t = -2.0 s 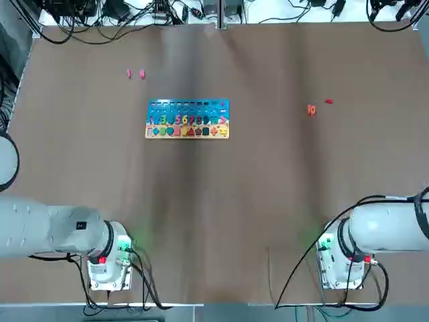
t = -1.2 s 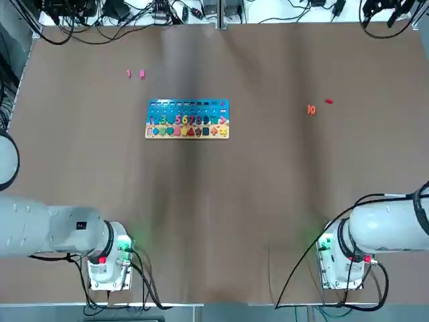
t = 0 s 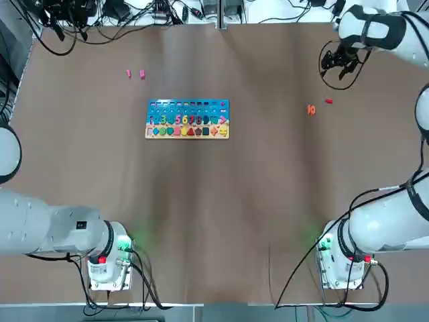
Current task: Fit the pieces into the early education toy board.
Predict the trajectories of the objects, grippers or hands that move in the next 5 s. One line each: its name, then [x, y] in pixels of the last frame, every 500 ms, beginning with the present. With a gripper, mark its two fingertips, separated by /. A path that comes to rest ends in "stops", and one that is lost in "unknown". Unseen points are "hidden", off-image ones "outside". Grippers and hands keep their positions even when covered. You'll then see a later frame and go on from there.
blue and wood number puzzle board: [188, 119] [188, 119] [188, 119] [188, 119] [188, 119] [188, 119] [188, 119] [188, 119] [193, 119] [198, 119] [207, 119]
left gripper: [62, 40]/[86, 40] [80, 48]/[87, 50] [100, 70]/[105, 68] [121, 95]/[126, 86] [136, 105]/[140, 95] [145, 112]/[148, 103] [146, 118]/[149, 108] [148, 119]/[151, 110] [153, 120]/[155, 111] [158, 121]/[161, 111] [166, 121]/[170, 111]
right gripper: [322, 75]/[340, 79] [316, 82]/[333, 86] [312, 88]/[329, 92] [306, 96]/[322, 100] [306, 101]/[321, 105] [307, 105]/[320, 108] [307, 107]/[319, 110] [306, 108]/[318, 111] stops

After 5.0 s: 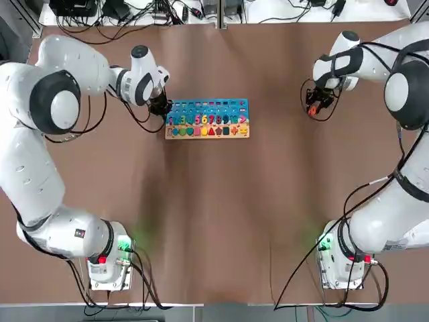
blue and wood number puzzle board: [207, 119] [215, 119] [221, 119] [227, 119] [230, 119] [234, 118] stops
orange number 10 piece: [312, 110] [312, 110] [313, 110] [313, 109] [314, 102] [309, 87] [295, 82] [280, 91] [270, 102] [267, 108] [266, 111]
left gripper: [166, 121]/[170, 111] [174, 121]/[178, 112] [180, 123]/[184, 113] [185, 124]/[189, 115] [190, 124]/[194, 115] [193, 123]/[197, 113] [194, 121]/[199, 111] [187, 111]/[194, 105] [165, 87]/[177, 86] [136, 61]/[153, 61] [114, 51]/[131, 49]
right gripper: [309, 109]/[316, 112] [309, 109]/[316, 112] [310, 109]/[317, 112] [310, 109]/[317, 111] [310, 101]/[318, 103] [305, 85]/[313, 88] [291, 81]/[299, 83] [276, 90]/[284, 92] [266, 101]/[274, 103] [263, 107]/[271, 110] [262, 110]/[270, 113]

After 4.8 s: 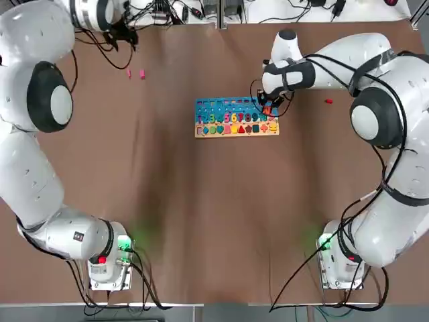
left gripper: [118, 50]/[135, 50] [109, 51]/[125, 48] [112, 61]/[127, 56] [116, 69]/[129, 64] [121, 72]/[133, 68] [124, 76]/[135, 71] [125, 76]/[136, 72] stops

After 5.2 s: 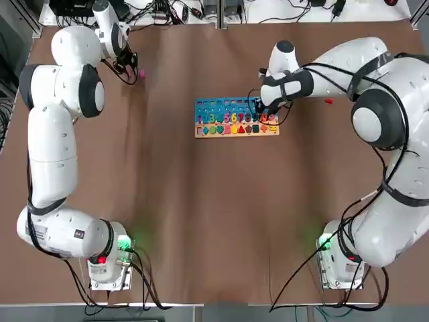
pink number 1 piece: [129, 74] [129, 74] [129, 74] [130, 74] [130, 74] [130, 74] [129, 72] [124, 56] [134, 48] [154, 66] [175, 85]
left gripper: [128, 77]/[133, 74] [128, 77]/[132, 75] [128, 76]/[132, 74] [128, 76]/[132, 74] [128, 76]/[132, 74] [128, 76]/[132, 74] [127, 74]/[131, 72] [122, 57]/[126, 55] [132, 49]/[136, 47] [152, 67]/[156, 66] [173, 86]/[177, 84]

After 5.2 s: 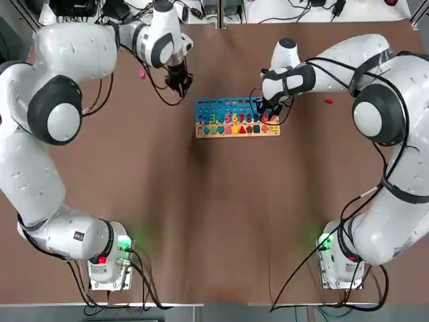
pink number 1 piece: [183, 92] [196, 109] [199, 115] [199, 116] [200, 117] stops
left gripper: [181, 93]/[185, 92] [194, 110]/[198, 108] [197, 116]/[201, 114] [197, 116]/[201, 114] [198, 117]/[202, 115] [198, 118]/[202, 116] [198, 118]/[202, 116] [198, 119]/[202, 117] stops
right gripper: [260, 116]/[269, 119] [260, 116]/[270, 119] [260, 115]/[270, 118] [262, 110]/[273, 113] [276, 96]/[289, 99] [312, 70]/[328, 75] [325, 70]/[342, 74] [329, 77]/[344, 80] [328, 85]/[343, 88] [326, 90]/[339, 93] [324, 95]/[336, 98]

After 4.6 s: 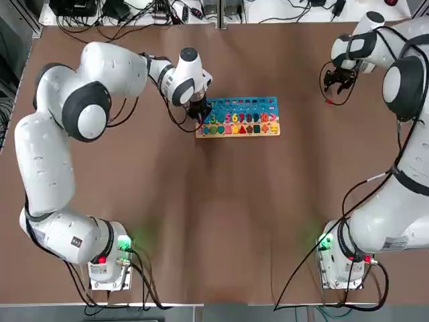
small red bar piece: [329, 101] [329, 101] [329, 101] [329, 101] [329, 101] [330, 101] [329, 97] [320, 83] [303, 84] [289, 86] [282, 90]
left gripper: [198, 120]/[204, 118] [196, 121]/[205, 119] [190, 110]/[201, 109] [169, 85]/[183, 84] [153, 71]/[168, 69] [138, 57]/[152, 55] [131, 56]/[144, 54] [134, 66]/[145, 64] [136, 72]/[146, 70] [136, 75]/[147, 73] [137, 77]/[147, 74]
right gripper: [325, 91]/[338, 94] [324, 96]/[336, 99] [324, 99]/[335, 102] [325, 100]/[334, 103] [326, 100]/[334, 103] [326, 100]/[333, 102] [326, 96]/[332, 99] [317, 82]/[324, 85] [299, 82]/[306, 85] [286, 85]/[293, 87] [278, 88]/[285, 90]

